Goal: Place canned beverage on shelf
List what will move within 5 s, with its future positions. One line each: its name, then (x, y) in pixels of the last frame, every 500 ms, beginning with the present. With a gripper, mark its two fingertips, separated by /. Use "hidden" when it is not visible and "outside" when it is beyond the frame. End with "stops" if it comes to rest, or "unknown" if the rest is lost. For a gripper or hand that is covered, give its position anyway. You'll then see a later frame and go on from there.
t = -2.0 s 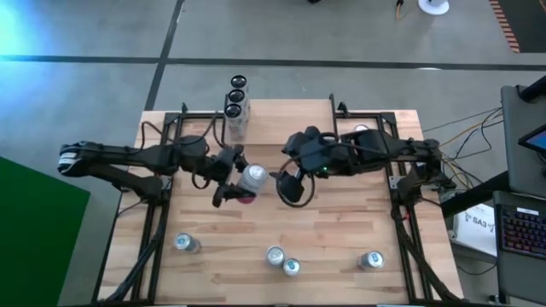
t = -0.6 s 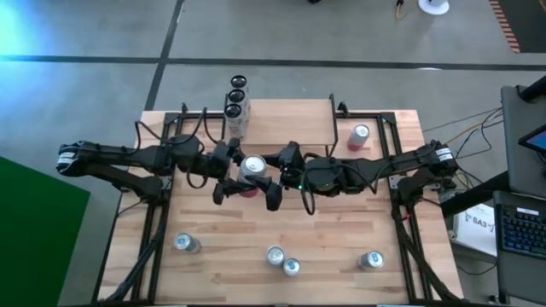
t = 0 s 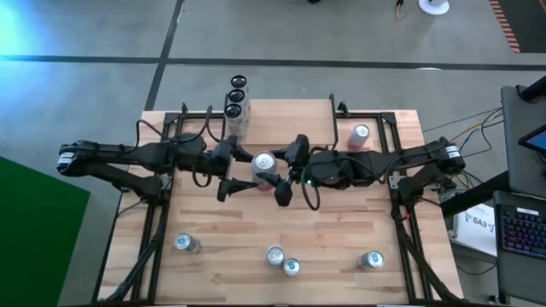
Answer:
silver and pink can: (264, 171) (282, 153) (275, 138) (268, 124) (263, 111) (264, 106) (264, 101) stops
robot's left gripper: (261, 164)/(258, 186) (252, 152)/(254, 171) (248, 143)/(252, 158) (223, 110)/(228, 122) (222, 107)/(227, 119) (221, 103)/(226, 114) (225, 104)/(230, 115) (223, 104)/(227, 115) (220, 103)/(224, 114) (226, 104)/(231, 115) (226, 106)/(231, 117)
robot's right gripper: (259, 170)/(267, 152) (277, 152)/(283, 136) (273, 139)/(277, 125) (266, 115)/(270, 102) (260, 103)/(264, 90) (261, 98)/(264, 85) (261, 98)/(264, 85) (262, 99)/(266, 83) (304, 84)/(318, 72) (343, 111)/(361, 104) (350, 134)/(368, 130)

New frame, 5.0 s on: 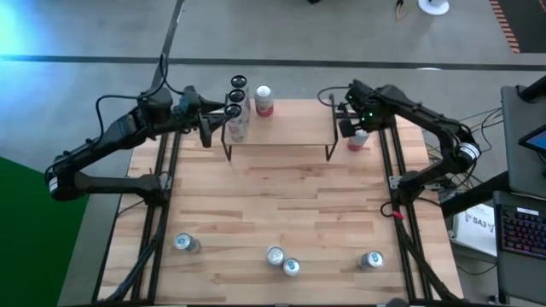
silver and pink can: (358, 137) (358, 138) (357, 138) (358, 135) (348, 123) (323, 118) (293, 119) (290, 122) stops
robot's left gripper: (226, 106)/(231, 117) (228, 109)/(233, 119) (231, 109)/(236, 119) (229, 108)/(234, 118) (229, 107)/(234, 116) (226, 108)/(231, 117) (223, 113)/(228, 122) (225, 113)/(230, 123) (225, 113)/(230, 123) (223, 115)/(228, 125) (208, 118)/(213, 128)
robot's right gripper: (350, 134)/(368, 130) (351, 136)/(369, 133) (354, 139)/(367, 137) (359, 140)/(373, 138) (354, 127)/(367, 122) (319, 123)/(330, 113) (294, 125)/(302, 113) (292, 129)/(299, 116) (284, 127)/(292, 110) (293, 112)/(304, 98) (298, 123)/(308, 113)

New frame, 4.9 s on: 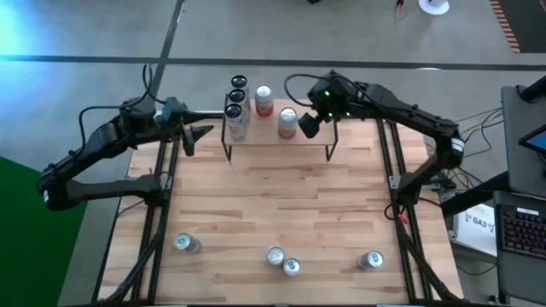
silver and pink can: (288, 123) (288, 123) (288, 123) (288, 123) (287, 123) (285, 122) (279, 120) (273, 118) (267, 119) (263, 120) (263, 120)
robot's left gripper: (210, 117)/(214, 126) (206, 126)/(211, 134) (202, 126)/(207, 134) (204, 127)/(209, 134) (207, 126)/(211, 133) (206, 126)/(211, 133) (208, 125)/(213, 132) (211, 126)/(216, 133) stops
robot's right gripper: (299, 121)/(310, 109) (305, 128)/(308, 125) (303, 131)/(303, 131) (304, 134)/(304, 134) (301, 130)/(301, 130) (293, 130)/(293, 130) (289, 127)/(289, 127) (286, 121)/(286, 121) (274, 112)/(274, 112) (277, 118)/(277, 118) (261, 130)/(261, 130)

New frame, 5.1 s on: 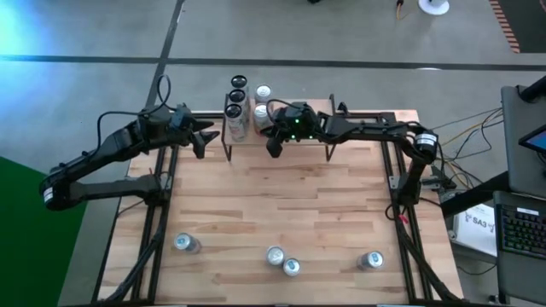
silver and pink can: (276, 256) (276, 256) (276, 256) (276, 256) (276, 256) (276, 256) (276, 256) (276, 256) (276, 257) (275, 253) (269, 220)
robot's left gripper: (214, 124)/(220, 132) (214, 125)/(220, 133) (215, 125)/(220, 133) (218, 130)/(223, 137) (234, 155)/(238, 164) (253, 202)/(254, 212) (268, 227)/(270, 247) (270, 245)/(273, 268) (275, 248)/(279, 270) (279, 248)/(283, 267) (273, 214)/(279, 233)
robot's right gripper: (261, 131)/(261, 131) (265, 119)/(265, 119) (267, 124)/(267, 124) (284, 141)/(284, 141) (284, 181)/(284, 181) (284, 208)/(285, 200) (286, 203)/(292, 194) (298, 214)/(306, 206) (299, 216)/(307, 209) (300, 215)/(308, 207) (305, 208)/(313, 200)

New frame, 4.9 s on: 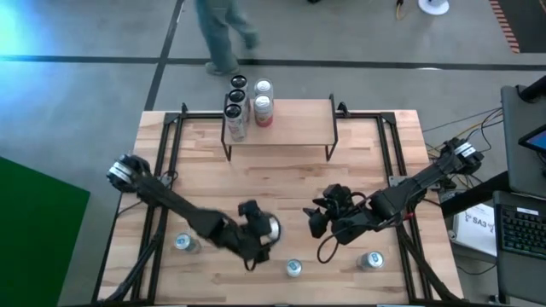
silver and pink can: (270, 229) (268, 165) (270, 156) (272, 157) (275, 182) (276, 203) (276, 209) (276, 206) (271, 191) (267, 176) (263, 161)
robot's left gripper: (275, 221)/(280, 240) (271, 160)/(276, 178) (272, 142)/(274, 159) (277, 147)/(276, 165) (279, 170)/(277, 188) (278, 195)/(277, 212) (276, 201)/(276, 220) (268, 189)/(269, 210) (252, 180)/(255, 201) (242, 170)/(247, 191) (227, 152)/(235, 173)
robot's right gripper: (304, 210)/(312, 202) (308, 189)/(316, 180) (287, 162)/(292, 154) (282, 164)/(286, 146) (282, 174)/(286, 155) (289, 199)/(293, 181) (282, 211)/(285, 193) (276, 218)/(278, 198) (271, 218)/(272, 198) (269, 211)/(271, 196) (257, 157)/(262, 143)

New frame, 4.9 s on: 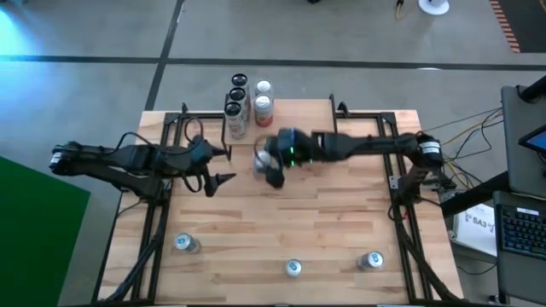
silver and pink can: (264, 165) (262, 146) (261, 130) stops
robot's left gripper: (229, 154)/(236, 175) (224, 152)/(234, 171) (224, 151)/(234, 171) (223, 151)/(233, 171) (222, 152)/(232, 171) (218, 151)/(226, 170) (231, 172)/(238, 189) (239, 186)/(245, 204) (193, 222)/(201, 239) (172, 233)/(185, 248) (173, 232)/(187, 247)
robot's right gripper: (258, 169)/(262, 154) (253, 140)/(260, 126) (256, 134)/(262, 120) (257, 131)/(264, 116) (256, 130)/(265, 113) (272, 127)/(282, 110) (292, 177)/(298, 160) (306, 219)/(310, 200) (296, 219)/(302, 201) (286, 221)/(295, 206) (270, 230)/(280, 214)

